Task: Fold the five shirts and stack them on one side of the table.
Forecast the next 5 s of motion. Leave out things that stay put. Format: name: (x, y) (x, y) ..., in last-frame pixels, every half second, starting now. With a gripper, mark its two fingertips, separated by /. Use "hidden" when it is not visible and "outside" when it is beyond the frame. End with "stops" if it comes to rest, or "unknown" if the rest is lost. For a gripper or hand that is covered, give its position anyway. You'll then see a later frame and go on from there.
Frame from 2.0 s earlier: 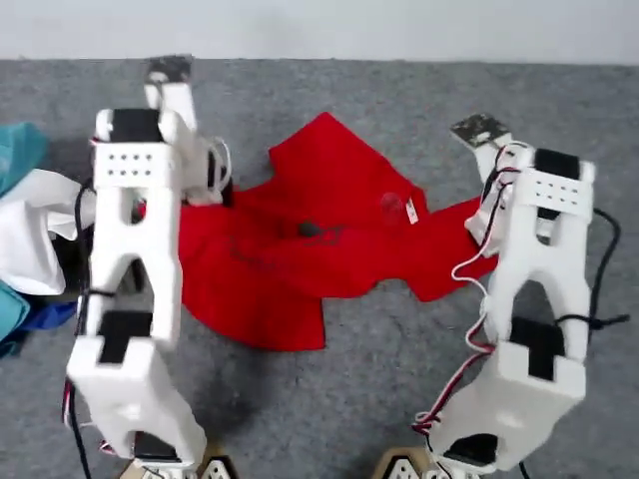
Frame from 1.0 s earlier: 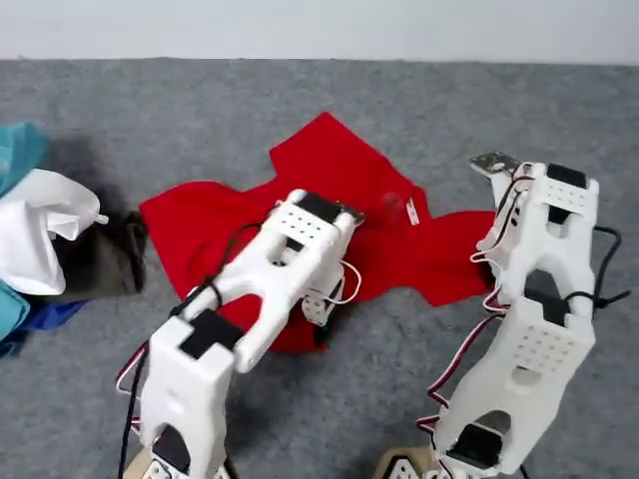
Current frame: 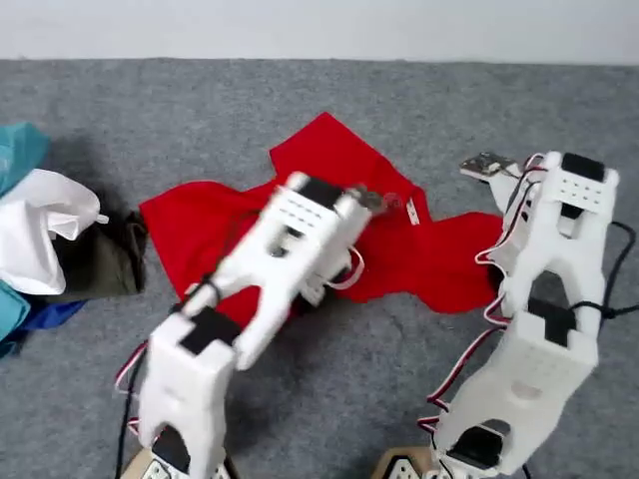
red T-shirt: (316, 237) (322, 242) (329, 246) (334, 250) (325, 258) (320, 259) (319, 259) (319, 259) (357, 254) (387, 249) (387, 249)
left gripper: (295, 310)/(300, 313) (264, 300)/(269, 301) (233, 289)/(238, 288) (208, 281)/(213, 279) (207, 298)/(227, 283) (167, 277)/(189, 246) (91, 270)/(119, 250) (91, 271)/(119, 251) (95, 278)/(123, 259) (120, 286)/(147, 268) (203, 295)/(229, 278)
right gripper: (494, 275)/(497, 282) (501, 294)/(505, 306) (507, 312)/(514, 329) (501, 323)/(510, 345) (475, 285)/(491, 306) (423, 213)/(443, 230) (394, 189)/(414, 204) (397, 191)/(404, 197) (446, 193)/(453, 199) (486, 191)/(495, 199) (477, 205)/(495, 220)

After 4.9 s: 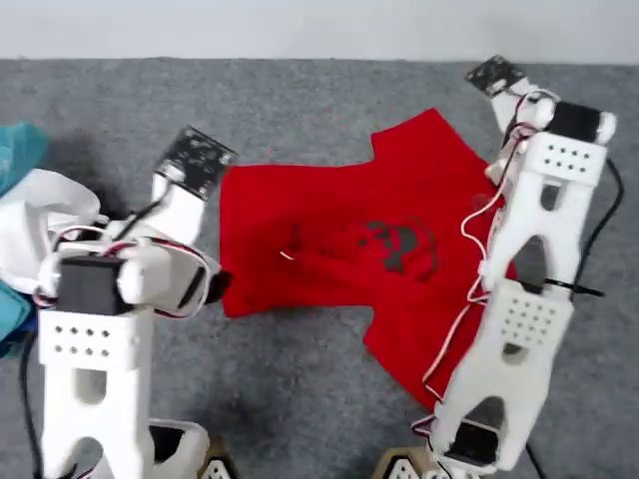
red T-shirt: (387, 249) (387, 249) (387, 249) (387, 249) (387, 249) (386, 249) (382, 240) (379, 230) stops
left gripper: (205, 296)/(231, 278) (199, 291)/(221, 275) (199, 291)/(220, 275) (198, 293)/(219, 278) (198, 295)/(219, 282) (198, 295)/(219, 282) (209, 289)/(231, 273) (220, 267)/(245, 252) (230, 255)/(253, 245) (231, 263)/(254, 262) (223, 257)/(244, 261)
right gripper: (487, 175)/(504, 191) (437, 327)/(457, 339) (411, 376)/(434, 385) (404, 380)/(428, 390) (405, 373)/(425, 382) (406, 361)/(414, 366) (425, 322)/(432, 327) (439, 285)/(445, 290) (439, 274)/(446, 279) (440, 273)/(447, 278) (443, 282)/(450, 287)

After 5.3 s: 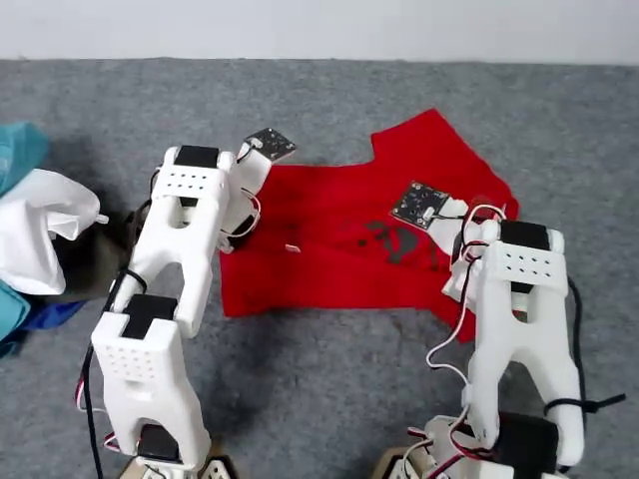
left gripper: (217, 246)/(237, 249) (237, 261)/(254, 259) (228, 244)/(250, 237) (224, 247)/(247, 238) (221, 250)/(245, 238) (221, 252)/(245, 240) (228, 262)/(250, 260) (238, 273)/(258, 283) (241, 266)/(261, 275) (245, 244)/(256, 248) (241, 233)/(247, 236)
right gripper: (445, 292)/(452, 297) (448, 259)/(455, 264) (446, 292)/(463, 303) (448, 311)/(466, 320) (450, 329)/(469, 337) (453, 320)/(472, 333) (455, 315)/(474, 328) (457, 311)/(475, 325) (457, 311)/(475, 325) (457, 313)/(470, 323) (461, 305)/(470, 311)

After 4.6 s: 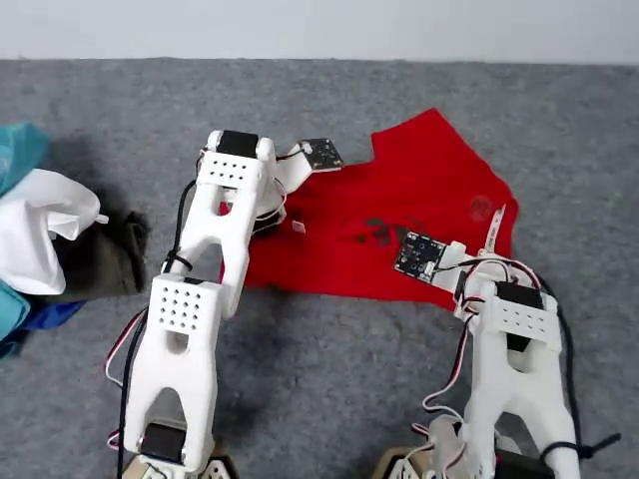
red T-shirt: (378, 224) (378, 224) (370, 229) (362, 235) (359, 237) (359, 236) (357, 231) (356, 224) (355, 214) (355, 207) (353, 209)
left gripper: (246, 236)/(253, 237) (239, 232)/(246, 235) (239, 245)/(250, 249) (239, 260)/(256, 267) (235, 263)/(249, 268) (226, 257)/(234, 260) (220, 246)/(226, 248) (216, 233)/(222, 234) (214, 221)/(220, 221) (213, 215)/(224, 214) (204, 231)/(222, 234)
right gripper: (457, 314)/(468, 322) (463, 301)/(470, 306) (464, 291)/(471, 297) (464, 282)/(471, 287) (464, 278)/(471, 284) (465, 275)/(472, 281) (461, 254)/(468, 260) (453, 220)/(460, 225) (441, 170)/(448, 174) (435, 129)/(445, 137) (450, 171)/(466, 186)

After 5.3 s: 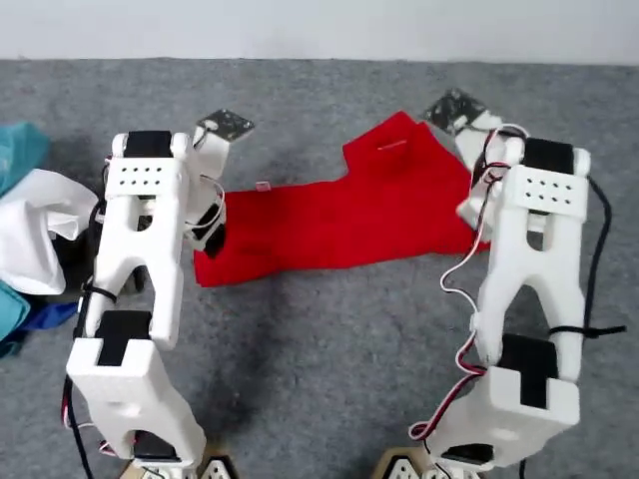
red T-shirt: (353, 209) (353, 209) (353, 209) (353, 209) (353, 209) (356, 210) (359, 223) (356, 253) (354, 284) (352, 302) (352, 302)
left gripper: (196, 249)/(213, 258) (236, 276)/(255, 292) (229, 276)/(245, 284) (228, 276)/(235, 279) (227, 276)/(233, 279) (227, 270)/(233, 273) (225, 271)/(232, 275) (217, 291)/(227, 299) (208, 311)/(221, 323) (204, 311)/(219, 323) (207, 281)/(224, 287)
right gripper: (459, 213)/(477, 230) (460, 246)/(477, 269) (461, 255)/(476, 280) (451, 254)/(465, 278) (450, 244)/(460, 260) (454, 244)/(460, 253) (467, 266)/(472, 276) (482, 301)/(490, 314) (498, 336)/(508, 353) (494, 338)/(507, 357) (460, 292)/(475, 308)

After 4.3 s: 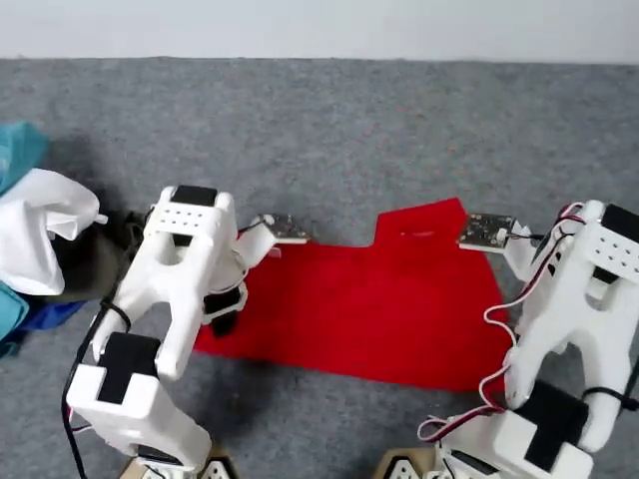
left gripper: (203, 323)/(218, 337) (206, 293)/(222, 302) (209, 263)/(227, 266) (212, 251)/(229, 252) (214, 252)/(229, 253) (215, 230)/(223, 232) (215, 222)/(222, 224) (213, 228)/(223, 231) (211, 236)/(224, 240) (211, 242)/(223, 247) (211, 250)/(221, 257)
right gripper: (507, 356)/(519, 376) (473, 310)/(488, 328) (440, 264)/(456, 279) (420, 242)/(436, 256) (409, 236)/(424, 251) (411, 224)/(422, 233) (399, 207)/(412, 216) (409, 201)/(427, 213) (428, 208)/(443, 220) (424, 213)/(437, 222) (429, 221)/(437, 227)

